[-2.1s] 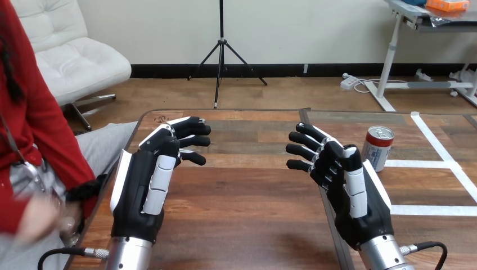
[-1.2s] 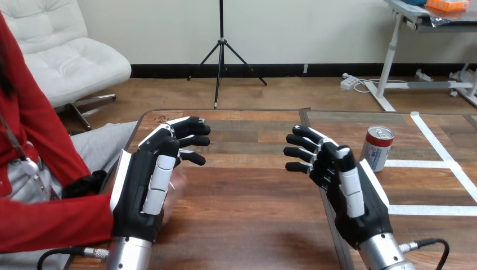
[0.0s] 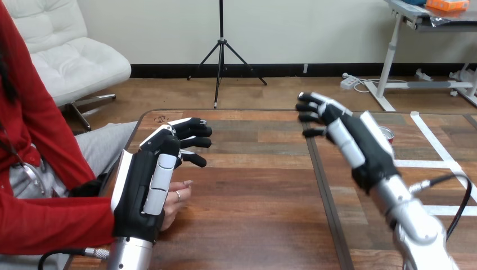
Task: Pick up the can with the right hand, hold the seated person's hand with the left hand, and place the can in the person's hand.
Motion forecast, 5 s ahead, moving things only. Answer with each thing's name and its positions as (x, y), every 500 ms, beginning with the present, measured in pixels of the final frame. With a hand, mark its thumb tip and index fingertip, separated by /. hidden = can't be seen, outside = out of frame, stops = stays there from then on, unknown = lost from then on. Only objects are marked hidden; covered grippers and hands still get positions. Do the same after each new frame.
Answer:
right robot hand: (322, 108)/(298, 96) (325, 87)/(313, 82) (329, 80)/(332, 73) (331, 87)/(353, 66) (332, 95)/(376, 59) (336, 104)/(385, 60) (342, 117)/(391, 70) (346, 132)/(391, 87) (344, 138)/(386, 97) (343, 144)/(381, 106) (339, 150)/(376, 114)

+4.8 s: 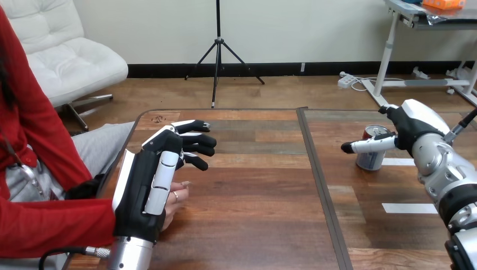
silver and red can: (373, 148) (371, 148) (370, 148) (370, 149) (369, 149) (366, 152) (363, 156) (360, 159) (359, 161) stops
right robot hand: (341, 148)/(379, 110) (335, 154)/(371, 119) (336, 152)/(370, 121) (336, 150)/(369, 123) (336, 148)/(368, 125) (336, 147)/(366, 126) (335, 146)/(363, 126) (334, 145)/(360, 128) (334, 146)/(359, 131) (333, 147)/(357, 133) (334, 140)/(360, 129)

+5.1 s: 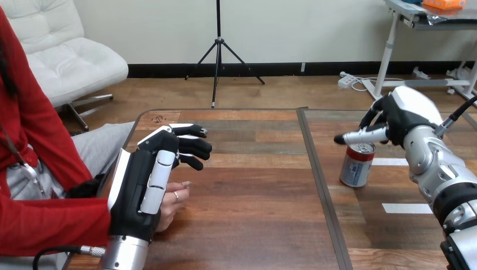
right robot hand: (334, 139)/(361, 128) (334, 125)/(366, 117) (336, 108)/(371, 104) (337, 96)/(372, 95) (335, 102)/(367, 99) (330, 115)/(362, 109) (328, 127)/(361, 112) (328, 136)/(367, 105) (327, 144)/(369, 108) (328, 154)/(366, 119) (329, 160)/(364, 126)

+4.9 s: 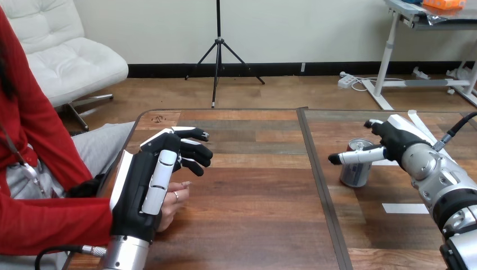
silver and red can: (358, 163) (358, 163) (358, 163) (358, 163) (358, 163) (357, 165) (356, 167) (355, 169) (351, 169) (347, 168) (344, 164)
left robot hand: (174, 137)/(208, 136) (174, 137)/(208, 136) (174, 137)/(208, 137) (174, 137)/(208, 138) (174, 137)/(208, 139) (173, 137)/(208, 140) (173, 136)/(207, 141) (173, 136)/(207, 142) (184, 143)/(204, 140) (195, 151)/(202, 137) (193, 175)/(191, 136)
right robot hand: (329, 158)/(364, 125) (331, 166)/(362, 134) (334, 174)/(362, 138) (337, 180)/(365, 143) (346, 179)/(367, 144) (346, 179)/(366, 146) (345, 179)/(365, 148) (345, 180)/(364, 150) (341, 178)/(361, 149) (336, 177)/(358, 147) (334, 174)/(355, 143)

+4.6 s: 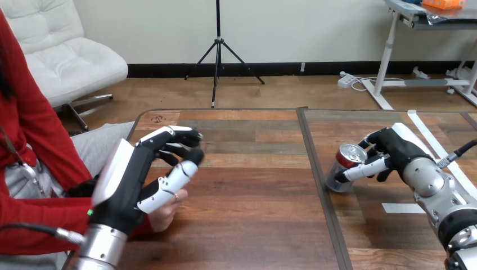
silver and red can: (346, 168) (343, 163) (341, 159) (340, 157) (339, 156) (338, 154) stops
left robot hand: (198, 152)/(201, 136) (192, 180)/(188, 136) (187, 208)/(174, 136) (174, 219)/(165, 151) (168, 228)/(156, 164) (162, 233)/(149, 172) (157, 233)/(148, 174) (153, 233)/(148, 178) (148, 233)/(148, 183) (151, 230)/(147, 185) (152, 228)/(147, 186)
right robot hand: (335, 177)/(357, 147) (333, 173)/(354, 142) (331, 169)/(352, 137) (330, 166)/(350, 135) (330, 166)/(350, 134) (329, 165)/(349, 134) stops
person's right hand: (189, 182)/(187, 193) (189, 180)/(187, 192) (190, 178)/(188, 191) (192, 179)/(189, 192) (198, 183)/(192, 195) (204, 189)/(195, 199) (208, 192)/(197, 201) (210, 195)/(199, 204) (212, 198)/(200, 206) (214, 200)/(202, 207) (215, 200)/(203, 207)

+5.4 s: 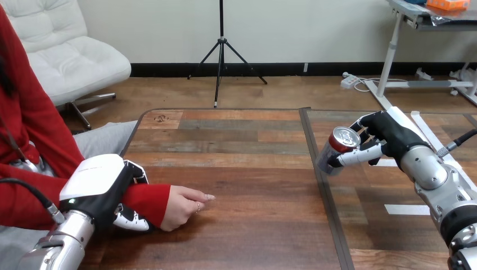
silver and red can: (338, 151) (337, 150) (331, 149) (317, 151) (302, 151) (286, 151) (271, 150) (260, 147) (250, 142) (239, 136) (235, 134)
left robot hand: (153, 227)/(147, 185) (153, 226)/(147, 185) (155, 225)/(148, 183) (158, 222)/(150, 181) (163, 218)/(154, 177) (167, 213)/(157, 172) (171, 209)/(160, 167) (175, 206)/(164, 164) (180, 201)/(167, 160) (186, 195)/(171, 153) (188, 190)/(173, 149)
right robot hand: (328, 161)/(348, 130) (326, 160)/(346, 128) (322, 159)/(342, 128) (308, 163)/(328, 130) (293, 163)/(312, 129) (278, 162)/(296, 128) (264, 162)/(280, 127) (253, 159)/(267, 122) (244, 156)/(256, 117) (234, 151)/(244, 110) (230, 149)/(240, 107)
person's right hand: (215, 198)/(204, 205) (215, 195)/(206, 204) (216, 192)/(210, 202) (217, 188)/(221, 197) (219, 179)/(230, 194) (221, 169)/(239, 192) (223, 160)/(247, 189) (223, 152)/(246, 178) (223, 142)/(249, 168) (222, 129)/(248, 157) (222, 128)/(246, 152)

